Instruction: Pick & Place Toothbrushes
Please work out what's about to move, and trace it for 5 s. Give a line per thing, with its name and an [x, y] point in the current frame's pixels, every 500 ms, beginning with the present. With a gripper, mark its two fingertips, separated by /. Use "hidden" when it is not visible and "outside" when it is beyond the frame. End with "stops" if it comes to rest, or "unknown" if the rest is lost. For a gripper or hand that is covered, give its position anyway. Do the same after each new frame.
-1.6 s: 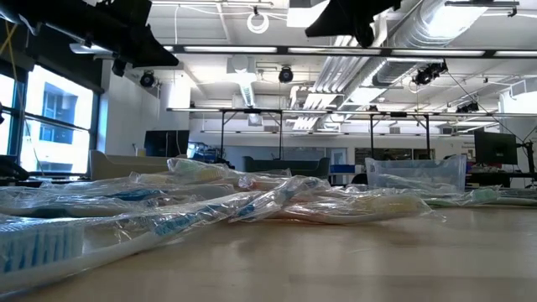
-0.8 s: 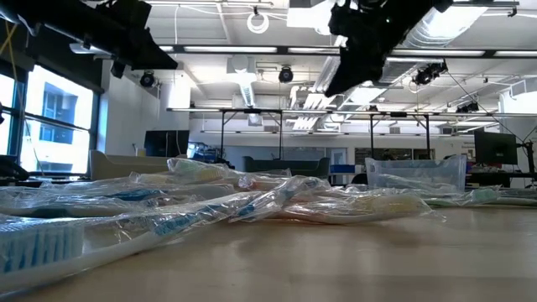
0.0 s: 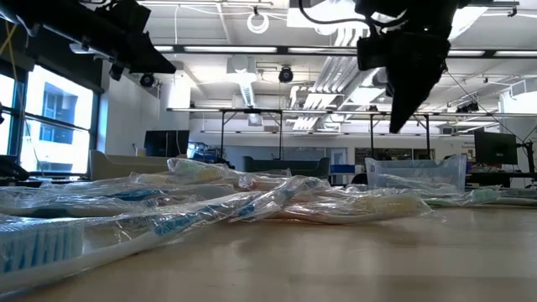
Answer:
robot's left gripper: [176, 71]/[176, 71] [176, 71]/[176, 71] [176, 71]/[176, 71] [176, 71]/[176, 71] [176, 71]/[176, 71] [176, 70]/[176, 70] [175, 67]/[175, 67] [164, 62]/[164, 62] [146, 101]/[146, 101] [139, 124]/[139, 124] [140, 141]/[134, 138]
robot's right gripper: [395, 132]/[395, 132] [409, 135]/[408, 137] [358, 148]/[353, 149] [334, 88]/[335, 83] [325, 86]/[324, 85] [308, 80]/[309, 82] [301, 75]/[304, 76] [303, 78]/[306, 78] [307, 83]/[310, 83] stops

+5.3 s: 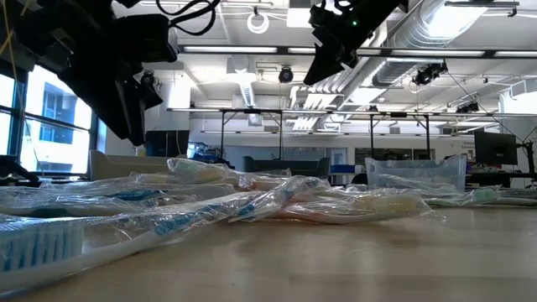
wrapped blue toothbrush: [126, 195] [126, 195] [126, 195] [115, 185] [113, 139] [137, 78] [152, 80] [146, 111] [147, 132] [142, 143] hidden
robot's left gripper: [138, 143]/[126, 136] [122, 178]/[108, 172] [119, 205]/[104, 202] [109, 205]/[107, 204] [91, 138]/[90, 137] [142, 73]/[142, 72] [150, 83]/[151, 83] [145, 114]/[146, 114] [148, 136]/[150, 136] [136, 149]/[138, 150] [128, 158]/[129, 158]

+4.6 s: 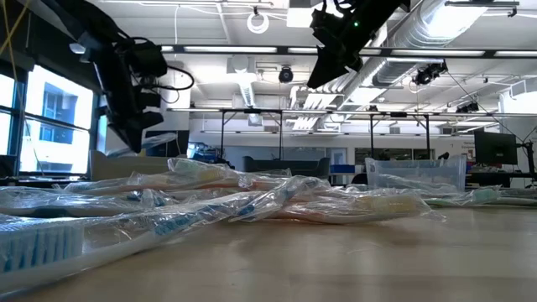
robot's left gripper: [136, 150]/[137, 151] [130, 157]/[132, 158] [137, 152]/[143, 155] [149, 145]/[156, 147] [156, 145]/[163, 145] [187, 118]/[188, 117] [197, 101]/[198, 100] [203, 93]/[204, 93] [201, 77]/[202, 76] [201, 75]/[201, 74] [205, 67]/[205, 66]
robot's right gripper: [310, 87]/[313, 88] [310, 87]/[313, 88] [310, 87]/[313, 88] [307, 84]/[310, 85] [308, 85]/[311, 86] [308, 85]/[311, 86] [307, 84]/[310, 85] [297, 67]/[300, 69] [292, 60]/[292, 60] [304, 37]/[304, 37] [324, 47]/[324, 48]

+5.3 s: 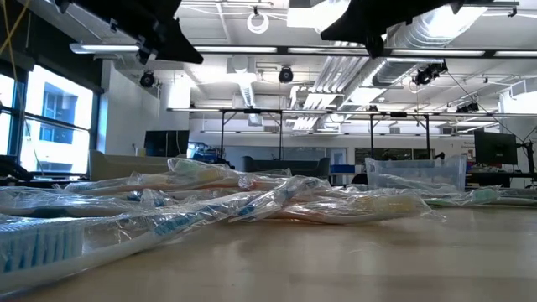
robot's left gripper: [203, 60]/[203, 60] [201, 54]/[202, 54] [202, 54]/[203, 53] [203, 53]/[203, 52] [205, 45]/[206, 45] [190, 49]/[190, 49] [172, 65]/[172, 65] [144, 85]/[144, 85] [150, 96]/[150, 96] [190, 91]/[190, 91] [187, 100]/[187, 100]
robot's right gripper: [321, 36]/[321, 36] [319, 25]/[319, 25] [320, 26]/[320, 26] [317, 14]/[317, 14] [317, 18]/[318, 19] [319, 27]/[319, 27] [321, 37]/[321, 37] [323, 43]/[323, 43] [325, 49]/[325, 49] [339, 75]/[339, 75] [339, 75]/[339, 75]

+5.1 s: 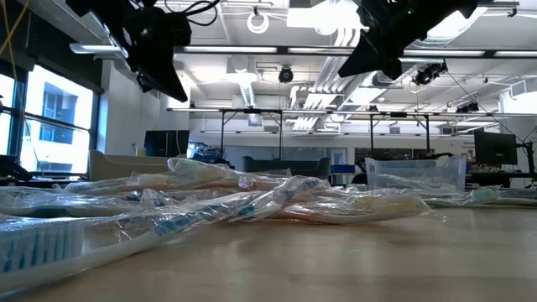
wrapped orange toothbrush: [151, 186] [151, 186] [151, 186] [151, 186] [151, 186] [151, 187] [151, 187] [151, 188] [147, 186] [147, 167] [190, 100]
robot's left gripper: [184, 101]/[184, 101] [152, 118]/[152, 118] [146, 135]/[145, 134] [135, 156]/[131, 155] [111, 181]/[104, 180] [115, 192]/[110, 193] [120, 191]/[116, 192] [120, 193]/[116, 194] [114, 200]/[112, 201] [104, 179]/[102, 178] [164, 106]/[164, 105]

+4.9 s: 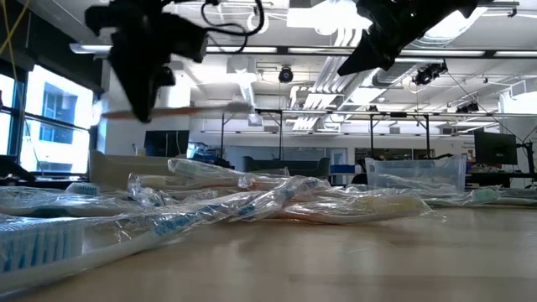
wrapped orange toothbrush: [174, 111] [240, 66] [254, 66] [260, 61] [266, 55] [276, 49] [284, 49] [285, 50] [285, 51] [285, 63] [287, 75]
robot's left gripper: [146, 118]/[145, 118] [224, 81]/[224, 80] [244, 82]/[244, 81] [239, 75]/[239, 74] [258, 73]/[257, 72] [272, 67]/[272, 66] [281, 69]/[281, 68] [281, 68]/[281, 68] [280, 74]/[281, 68] [269, 71]/[271, 64] [249, 69]/[250, 67]
robot's right gripper: [338, 74]/[338, 74] [337, 73]/[337, 73] [331, 62]/[331, 62] [293, 51]/[293, 51] [285, 49]/[285, 50] [282, 43]/[288, 57] [282, 32]/[286, 43] [285, 38]/[285, 39] [285, 41]/[286, 42] [288, 52]/[288, 53] [285, 61]/[285, 62]

